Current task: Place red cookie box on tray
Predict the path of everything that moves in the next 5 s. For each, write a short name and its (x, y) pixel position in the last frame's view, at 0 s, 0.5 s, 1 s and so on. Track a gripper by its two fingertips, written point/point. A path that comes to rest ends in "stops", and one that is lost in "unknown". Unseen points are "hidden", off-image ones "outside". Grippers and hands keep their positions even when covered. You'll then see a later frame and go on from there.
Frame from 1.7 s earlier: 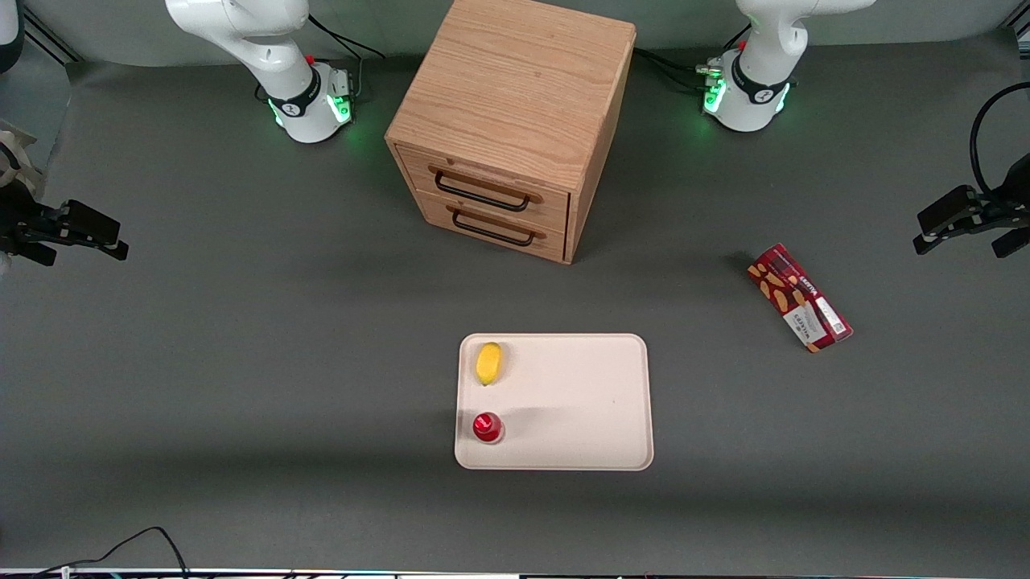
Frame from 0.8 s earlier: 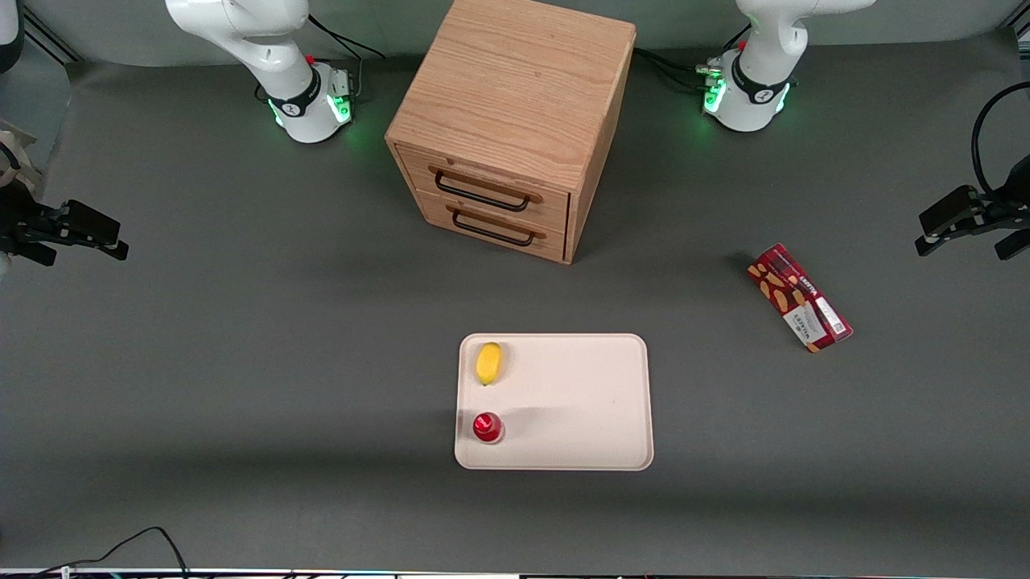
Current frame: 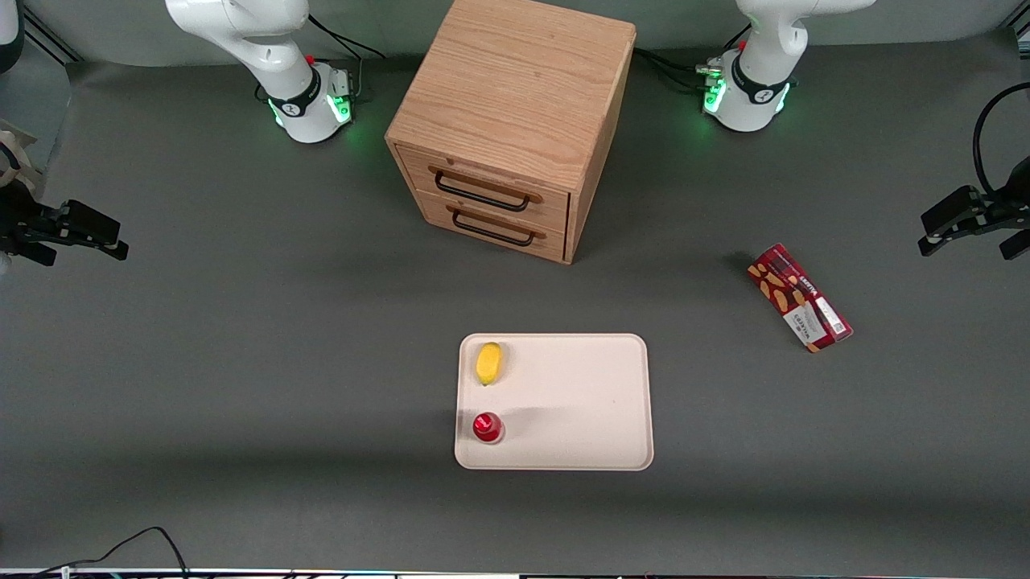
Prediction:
gripper: (924, 250)/(1000, 253) (923, 250)/(999, 253) (917, 250)/(991, 253) (896, 254)/(965, 257) (877, 265)/(942, 268) (833, 283)/(886, 281) (813, 291)/(859, 280) (802, 296)/(843, 280) (793, 304)/(832, 288) (799, 296)/(812, 291) (808, 298)/(813, 296)

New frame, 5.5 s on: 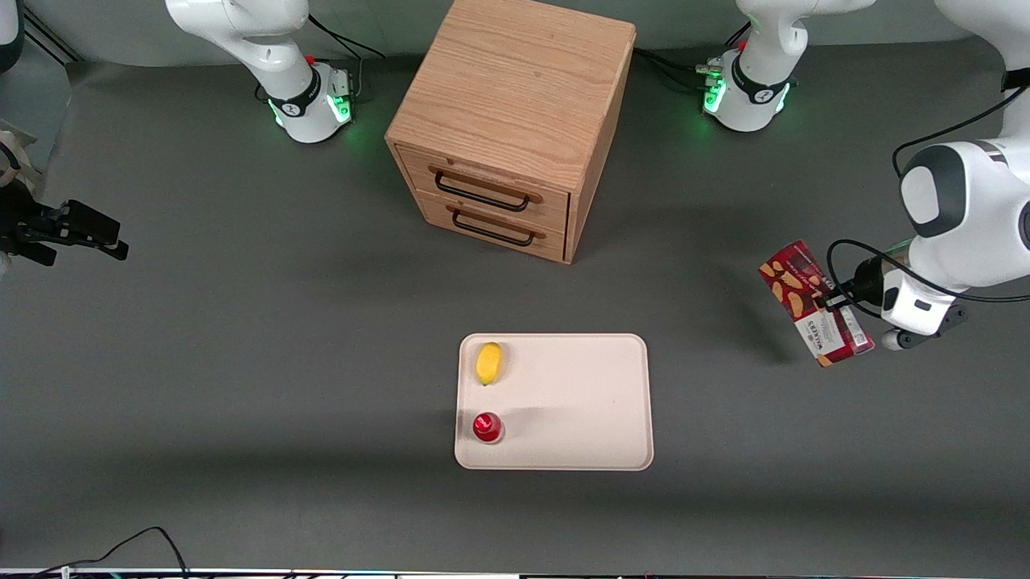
red cookie box: (816, 304) (758, 317) (710, 331) (742, 342) (840, 310) (852, 292) (782, 310) (669, 346) (614, 369) (604, 384) (606, 394)
gripper: (818, 303)/(823, 300) (762, 313)/(768, 312) (699, 325)/(705, 325) (747, 339)/(754, 339) (841, 300)/(849, 300) (875, 275)/(884, 276) (774, 300)/(783, 302) (673, 331)/(681, 332) (611, 357)/(618, 359) (600, 372)/(605, 373) (611, 390)/(617, 391)

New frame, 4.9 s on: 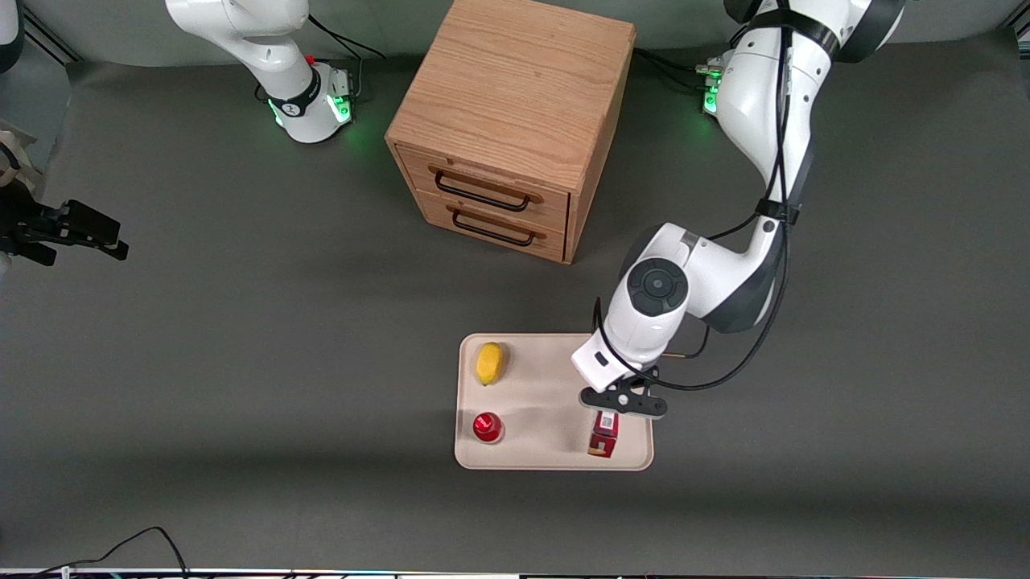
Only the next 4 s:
gripper: (608, 387)/(614, 388) (601, 389)/(607, 390) (608, 392)/(615, 393) (597, 389)/(626, 392) (638, 370)/(678, 375) (742, 298)/(815, 313) (877, 235)/(968, 252) (947, 242)/outside (961, 247)/outside

